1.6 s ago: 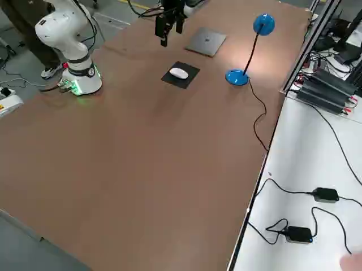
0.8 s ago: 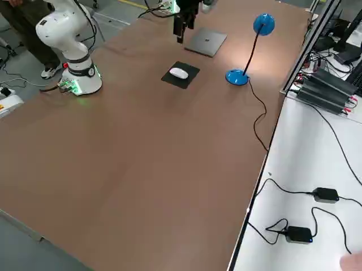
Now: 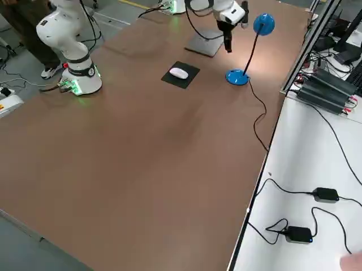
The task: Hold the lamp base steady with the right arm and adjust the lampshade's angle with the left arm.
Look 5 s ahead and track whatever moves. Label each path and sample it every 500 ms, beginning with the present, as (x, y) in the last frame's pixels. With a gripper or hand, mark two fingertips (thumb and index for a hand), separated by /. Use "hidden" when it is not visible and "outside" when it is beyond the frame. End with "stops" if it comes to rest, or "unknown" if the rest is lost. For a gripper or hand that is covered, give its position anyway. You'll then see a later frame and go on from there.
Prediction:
left gripper: (229, 53)/(229, 41) (237, 59)/(235, 49) (242, 65)/(240, 56) (243, 69)/(242, 62) (244, 74)/(244, 67) (245, 75)/(245, 71) stops
right gripper: outside outside outside outside outside outside (254, 4)/(272, 7) (253, 12)/(270, 15) (255, 13)/(273, 15) stops
hand on the left: (15, 2)/(11, 5) outside outside outside outside outside outside outside outside (38, 5)/(36, 8) (45, 4)/(42, 7)

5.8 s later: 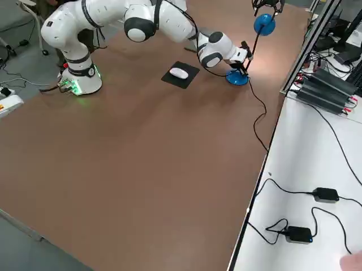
blue lampshade: (264, 24) (264, 24) (264, 24) (263, 24) (263, 24) (262, 24) (260, 24) (260, 23) stops
hand on the left: (57, 2)/(54, 5) (44, 4)/(41, 8) (44, 5)/(42, 10) (45, 6)/(42, 11) (44, 8)/(41, 13) (38, 9)/(35, 14) (32, 10)/(29, 15) (33, 10)/(30, 15) (36, 10)/(32, 14) stops

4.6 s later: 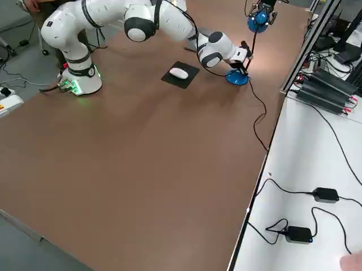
blue lampshade: (258, 22) (257, 22) (256, 22) (256, 21) (255, 21) (255, 20) (254, 20) stops
right gripper: (253, 21)/(267, 24) (254, 20)/(266, 24) (254, 20)/(266, 24) (255, 20)/(265, 24) (255, 19)/(265, 25) (255, 19)/(264, 25) (255, 19)/(264, 25) (254, 15)/(265, 22) (253, 11)/(266, 18) (252, 8)/(266, 16) outside
hand on the left: (38, 9)/(35, 13) (37, 9)/(34, 13) (35, 9)/(32, 13) (35, 8)/(33, 13) (36, 8)/(34, 12) (35, 8)/(32, 12) (32, 8)/(30, 12) (38, 7)/(35, 11) (43, 6)/(41, 10) (48, 6)/(45, 9) outside

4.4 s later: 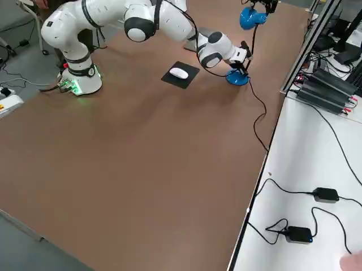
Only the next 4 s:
left gripper: (247, 75)/(246, 72) (247, 76)/(246, 70) (247, 77)/(245, 69) (247, 78)/(245, 68) (239, 74)/(237, 63) (230, 70)/(228, 58) (218, 65)/(218, 52) (191, 55)/(200, 43) (170, 47)/(186, 36)

